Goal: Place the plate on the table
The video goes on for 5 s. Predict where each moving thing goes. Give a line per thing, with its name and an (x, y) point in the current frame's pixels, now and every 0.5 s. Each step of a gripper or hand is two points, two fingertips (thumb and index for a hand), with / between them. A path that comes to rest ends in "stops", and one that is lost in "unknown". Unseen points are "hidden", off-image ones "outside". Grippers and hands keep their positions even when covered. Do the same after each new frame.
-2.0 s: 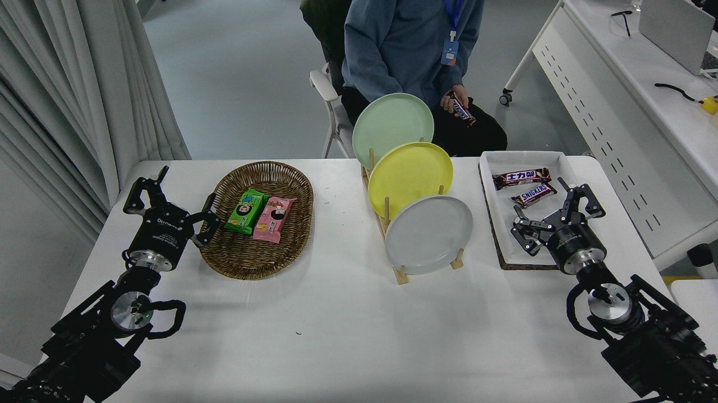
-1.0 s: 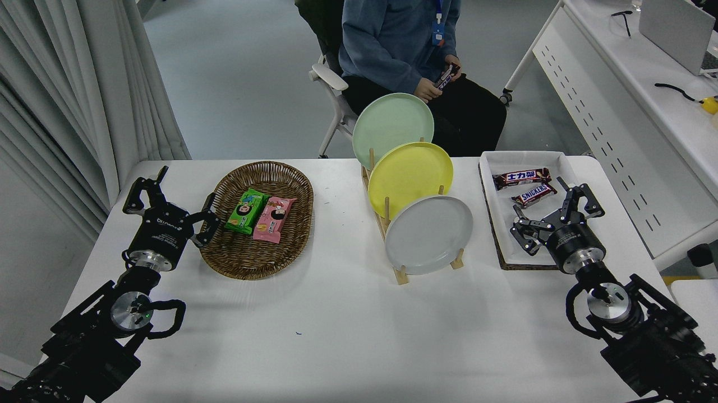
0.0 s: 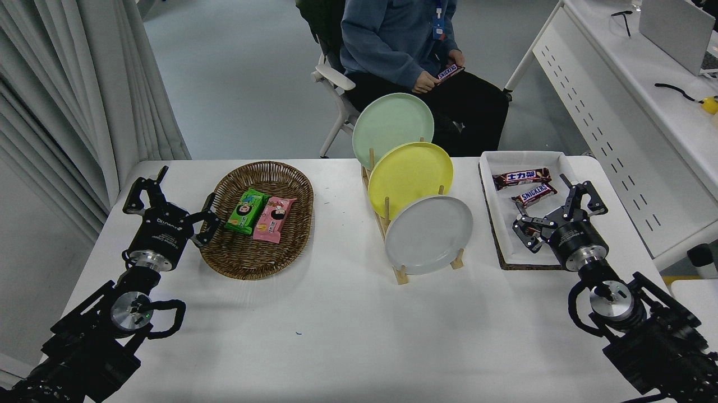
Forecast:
Snickers chocolate bar: (449, 73) (421, 78) (411, 75) (405, 27) (431, 85) (448, 99) (452, 98) (451, 95) stops
left hand: (438, 79)/(434, 86) (425, 58)/(422, 64) (416, 58)/(412, 63) (418, 32)/(423, 37) (433, 67)/(430, 74) (434, 91)/(432, 100) stops
right hand: (453, 60)/(459, 69) (441, 79)/(440, 89) (435, 92)/(431, 100) (436, 92)/(432, 100) (443, 81)/(440, 102) (444, 90)/(449, 101) stops
robot's right gripper: (566, 178)/(525, 203) (582, 167)/(546, 198) (540, 171)/(529, 214) (527, 172)/(521, 220) (497, 169)/(492, 219) (445, 167)/(442, 217) (444, 157)/(444, 206) (442, 153)/(445, 200) (436, 163)/(442, 205) (435, 172)/(438, 201) (432, 181)/(433, 201)

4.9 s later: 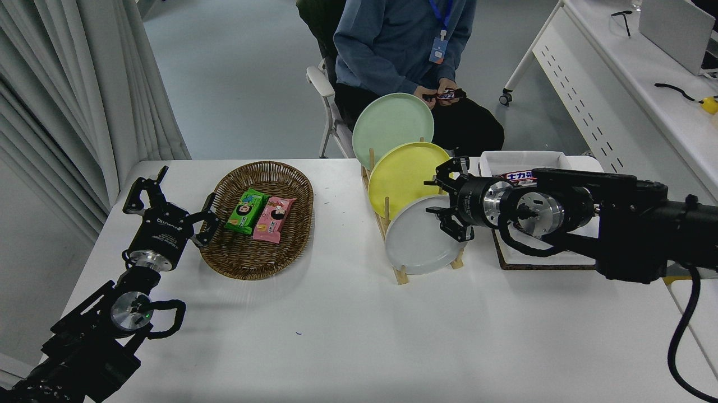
grey plate: (429, 235) (429, 235) (429, 235) (429, 235) (428, 235) (427, 235) (428, 231) (429, 208) (408, 171) (364, 186) (340, 251)
Snickers chocolate bar: (445, 95) (449, 97) (449, 99) (447, 100) (433, 98) (430, 99) (428, 100) (427, 101) (429, 101) hidden (430, 96)
right hand: (440, 91)/(448, 102) (442, 92)/(450, 102) (442, 94)/(450, 103) (441, 95)/(448, 104) (429, 90)/(436, 100) (427, 91)/(433, 102) (424, 92)/(431, 103) (427, 92)/(435, 102) (435, 91)/(441, 98) outside (439, 87)/(442, 97)
robot's right gripper: (432, 181)/(433, 200) (431, 178)/(430, 197) (433, 184)/(432, 199) (433, 186)/(432, 200) (432, 188)/(432, 198) (433, 190)/(433, 195) (432, 189)/(432, 189) (445, 153)/(445, 153) (426, 103)/(426, 103) (390, 120)/(390, 120) (372, 202)/(372, 202)

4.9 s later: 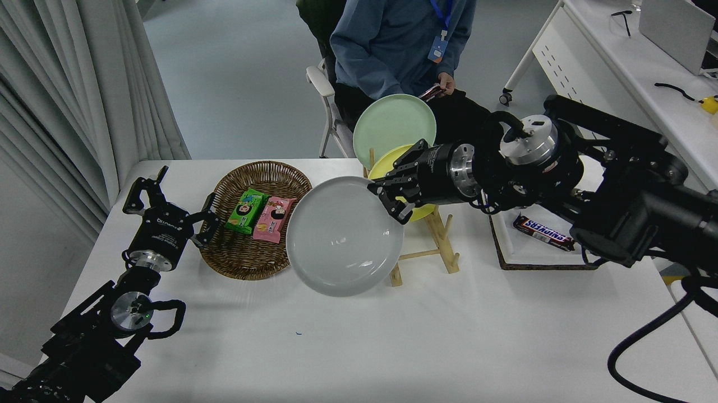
grey plate: (344, 236) (321, 313) (329, 340) (330, 340) (334, 343) (336, 346) stops
Snickers chocolate bar: (430, 94) (430, 103) (433, 104) (434, 102) (437, 100) (438, 98) (450, 91) (456, 86) (443, 87) (430, 91) (425, 92)
left hand: outside outside outside outside (416, 96)/(413, 103) (416, 95)/(415, 102) (438, 95)/(439, 103) (451, 96)/(452, 105) (438, 97)/(436, 106) (429, 97)/(429, 105) outside
right hand: (440, 85)/(443, 95) (435, 93)/(439, 103) (437, 94)/(442, 105) (440, 92)/(446, 102) (446, 91)/(452, 100) (443, 90)/(449, 99) (452, 77)/(459, 86) (457, 68)/(464, 77) (446, 72)/(452, 80) (436, 78)/(439, 90) (431, 80)/(435, 92)
robot's right gripper: (378, 185)/(378, 185) (356, 269)/(356, 269) (365, 302)/(365, 302) (369, 309)/(369, 309) (375, 315)/(375, 315) (377, 320)/(377, 320) (379, 321)/(376, 322) (397, 306)/(367, 331) (372, 278)/(347, 311) (387, 206)/(369, 253) (459, 141)/(437, 191)

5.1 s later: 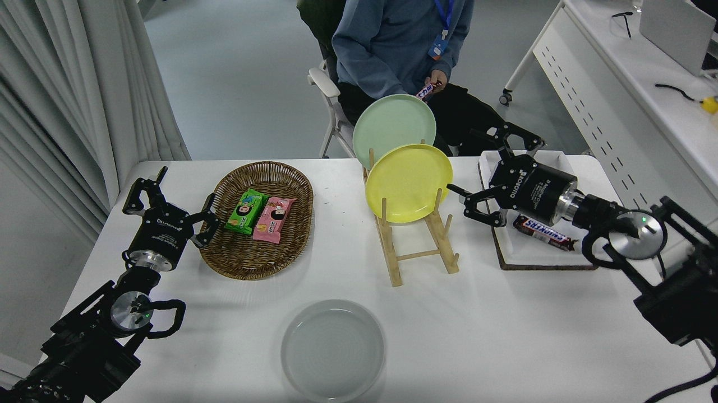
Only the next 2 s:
robot's right gripper: (481, 127)/(456, 176) (529, 158)/(500, 198) (555, 179)/(514, 209) (583, 178)/(535, 199) (571, 186)/(525, 204)

